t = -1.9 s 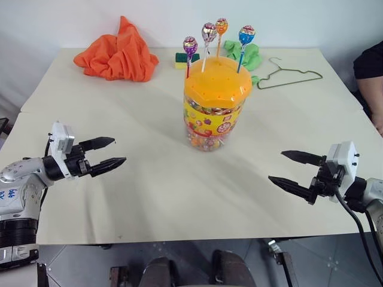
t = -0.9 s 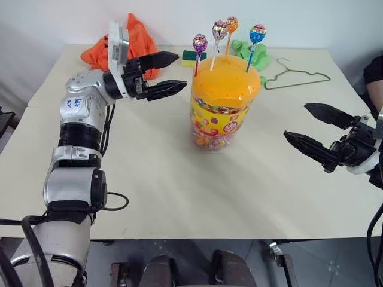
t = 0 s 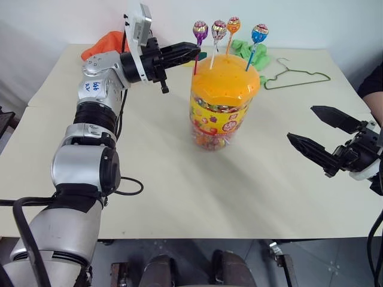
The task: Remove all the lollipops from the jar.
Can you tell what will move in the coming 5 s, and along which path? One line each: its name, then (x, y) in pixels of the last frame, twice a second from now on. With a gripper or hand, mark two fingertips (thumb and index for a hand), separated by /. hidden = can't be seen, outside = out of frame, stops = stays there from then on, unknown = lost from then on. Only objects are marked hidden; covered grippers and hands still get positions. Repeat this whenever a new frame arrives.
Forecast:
purple lollipop: (199, 43) (138, 59) (94, 109) (81, 146) (84, 145) hidden hidden hidden hidden (80, 146) (77, 147)
pink and white lollipop: (217, 40) (214, 41) (212, 41) (215, 41) (220, 41) (221, 40) (222, 32) (175, 33) (121, 89) (86, 161) (76, 168)
blue lollipop: (257, 44) (251, 44) (248, 44) (251, 44) (257, 44) (257, 44) (257, 44) (256, 44) (254, 44) (253, 44) (249, 43)
left gripper: (198, 46)/(201, 50) (137, 62)/(140, 65) (95, 111)/(98, 114) (89, 124)/(99, 133) (140, 65)/(159, 86) (196, 47)/(212, 68) (226, 32)/(234, 43) (182, 35)/(185, 38) (125, 90)/(128, 94) (87, 162)/(90, 165) (107, 132)/(111, 146)
right gripper: (310, 108)/(287, 135) (300, 111)/(282, 140) (288, 114)/(274, 143) (283, 115)/(270, 143) (291, 113)/(275, 142) (316, 105)/(294, 134) (327, 105)/(301, 133) (323, 101)/(299, 130) (313, 97)/(293, 126) (302, 95)/(285, 124) (288, 79)/(270, 105)

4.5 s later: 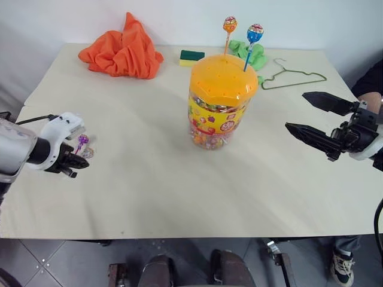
purple lollipop: (80, 146) (77, 147) (74, 148) (70, 150) (68, 150) (70, 150) (71, 150) (70, 151) (68, 153) (54, 160) (44, 165)
pink and white lollipop: (86, 161) (76, 168) (66, 175) (61, 178) (60, 178) (61, 178) (59, 179) (59, 179) (56, 180) (45, 189) (36, 196)
blue lollipop: (253, 44) (249, 43) (246, 43) (242, 42) (256, 26) (301, 83) (326, 155) (323, 166) (320, 171) hidden hidden
orange lollipop: (229, 32) (225, 32) (222, 32) (218, 31) (218, 31) (219, 30) (217, 30) (217, 30) (214, 30) (198, 29) (186, 29)
left gripper: (87, 162)/(90, 165) (107, 132)/(111, 146) (128, 102)/(133, 127) (139, 91)/(144, 121) (140, 89)/(145, 119) (133, 87)/(138, 119) (129, 88)/(132, 121) (130, 87)/(133, 119) (130, 85)/(134, 117) (123, 87)/(130, 119) (117, 91)/(126, 124)
right gripper: (302, 95)/(285, 124) (288, 79)/(270, 105) (274, 63)/(255, 85) (249, 51)/(233, 68) (248, 25)/(240, 33) (294, 84)/(290, 87) (318, 138)/(311, 144) (310, 94)/(294, 108) (266, 55)/(246, 71) (216, 39)/(197, 52) (191, 30)/(172, 41)
human hand: outside outside outside (377, 134)/(381, 140) outside outside outside outside outside outside (355, 118)/(362, 123)

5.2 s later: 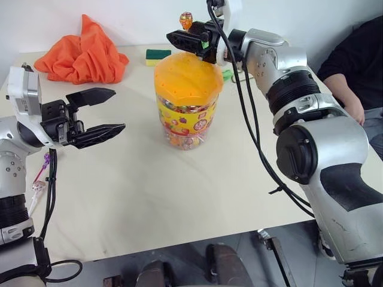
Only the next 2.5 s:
purple lollipop: (44, 165) (44, 165) (47, 163) hidden hidden (71, 154)
pink and white lollipop: (36, 196) (36, 196) (39, 194) (47, 187) (55, 180) (57, 179)
blue lollipop: hidden hidden (308, 166) (313, 168) (319, 171) (321, 172)
orange lollipop: (186, 29) (177, 13) (266, 13) (284, 111) (272, 116) (269, 114)
left gripper: (116, 92)/(126, 126) (116, 90)/(126, 124) (114, 94)/(124, 123) (110, 116)/(120, 138) (110, 122)/(122, 141) (108, 124)/(120, 144)
right gripper: (184, 25)/(166, 36) (166, 4)/(161, 7) (257, 5)/(254, 8) (277, 119)/(273, 122) (267, 142)/(260, 150) (264, 143)/(251, 160)
human hand: (355, 120)/(361, 125) outside outside outside (374, 131)/(380, 136) (376, 132)/(381, 137)

